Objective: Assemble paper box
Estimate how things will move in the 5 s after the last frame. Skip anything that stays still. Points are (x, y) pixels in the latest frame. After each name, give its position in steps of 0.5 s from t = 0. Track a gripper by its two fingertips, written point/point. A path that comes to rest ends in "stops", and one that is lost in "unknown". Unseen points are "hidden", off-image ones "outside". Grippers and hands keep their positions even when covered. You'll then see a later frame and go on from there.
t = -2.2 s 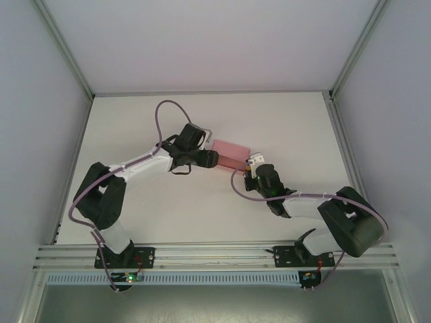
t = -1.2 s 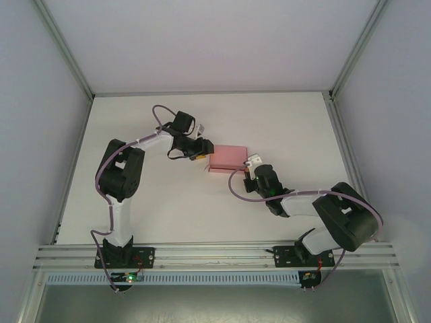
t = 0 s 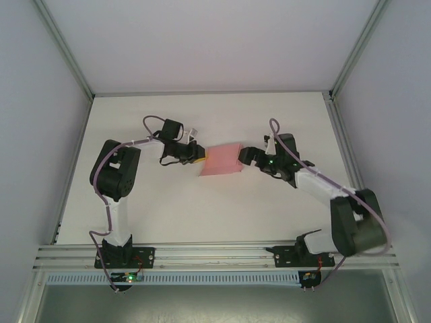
pink paper box: (222, 159) (217, 152) (217, 153) (228, 151) (240, 149) (240, 138) (241, 132) (239, 138) (232, 154) (228, 163) (227, 163)
robot's left gripper: (207, 158)/(208, 157) (203, 158)/(205, 157) (206, 148)/(209, 146) (216, 151)/(220, 151) (202, 135)/(219, 143) (224, 125)/(233, 148) (223, 129)/(228, 144) (223, 134)/(227, 144) (220, 155)/(221, 164) (216, 162)/(217, 170) (216, 163)/(216, 171)
robot's right gripper: (240, 155)/(255, 162) (224, 140)/(234, 146) (222, 142)/(232, 150) (228, 141)/(234, 146) (247, 136)/(251, 142) (252, 118)/(252, 126) (253, 120)/(252, 130) (263, 109)/(266, 127) (263, 134)/(280, 124) (247, 151)/(257, 142) (246, 155)/(253, 150)

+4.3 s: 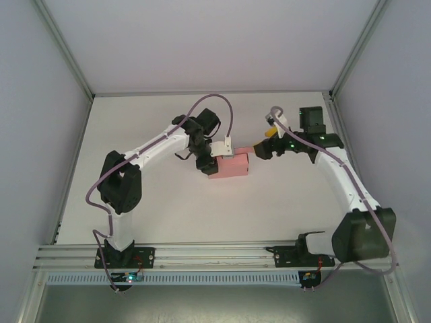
robot's left gripper: (215, 163)/(216, 172) (217, 164)/(217, 172) (215, 162)/(216, 171) (214, 161)/(215, 169) (213, 159)/(214, 167) (216, 158)/(218, 166) (215, 149)/(223, 162) (199, 155)/(204, 159) (206, 156)/(206, 156) (209, 157)/(209, 157) (211, 155)/(211, 155)
robot's right gripper: (252, 146)/(265, 135) (245, 153)/(252, 146) (247, 156)/(250, 153) (244, 151)/(244, 151) (241, 148)/(241, 148) (245, 149)/(245, 149) (242, 149)/(242, 149) (242, 149)/(242, 149) (242, 150)/(242, 149) (244, 154)/(244, 154) (245, 156)/(245, 156)

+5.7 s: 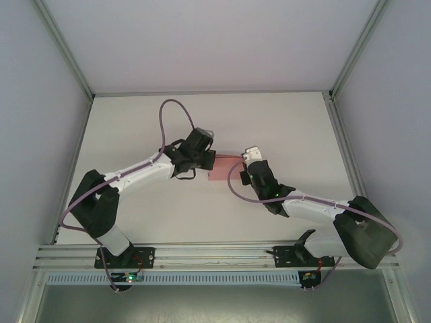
pink paper box: (226, 168) (226, 171) (224, 172) (222, 173) (224, 175) (226, 181) (227, 183) (229, 184) (231, 184) (232, 180) (231, 178)
robot's left gripper: (212, 162)/(212, 162) (204, 164)/(217, 166) (189, 161)/(211, 156) (204, 170)/(216, 163) (208, 167)/(215, 163) (211, 166)/(217, 164) (214, 167)/(220, 165) (217, 166)/(222, 165) (217, 168)/(222, 168) (220, 165)/(224, 165) (219, 162)/(222, 162)
robot's right gripper: (246, 161)/(246, 161) (246, 163)/(246, 163) (244, 164)/(244, 163) (242, 163)/(242, 163) (242, 169)/(247, 167) (236, 181)/(251, 172) (230, 199)/(244, 182) (234, 178)/(252, 164) (240, 179)/(255, 174) (241, 179)/(251, 175) (241, 175)/(245, 173)

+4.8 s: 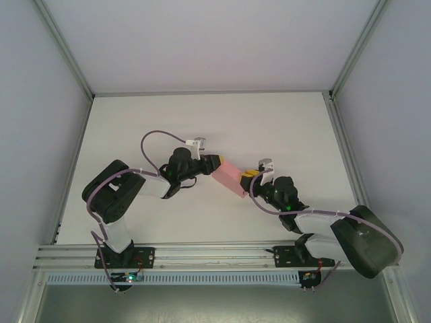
pink paper box: (231, 178) (232, 178) (235, 181) (238, 185) (240, 188) (240, 188) (239, 168) (227, 170) (220, 171) stops
robot's left gripper: (219, 163)/(222, 163) (221, 161)/(223, 161) (224, 156)/(228, 157) (216, 165)/(231, 166) (194, 144)/(217, 144) (151, 153)/(176, 148) (148, 154)/(172, 149) (137, 157)/(162, 150) (135, 158)/(160, 151) (122, 156)/(147, 150) (125, 154)/(149, 152)
robot's right gripper: (240, 175)/(245, 173) (241, 175)/(245, 173) (242, 173)/(247, 171) (240, 173)/(249, 170) (229, 169)/(246, 158) (229, 185)/(245, 171) (231, 173)/(235, 165) (211, 165)/(211, 156) (212, 182)/(213, 159) (269, 142)/(294, 133) (287, 153)/(312, 156)

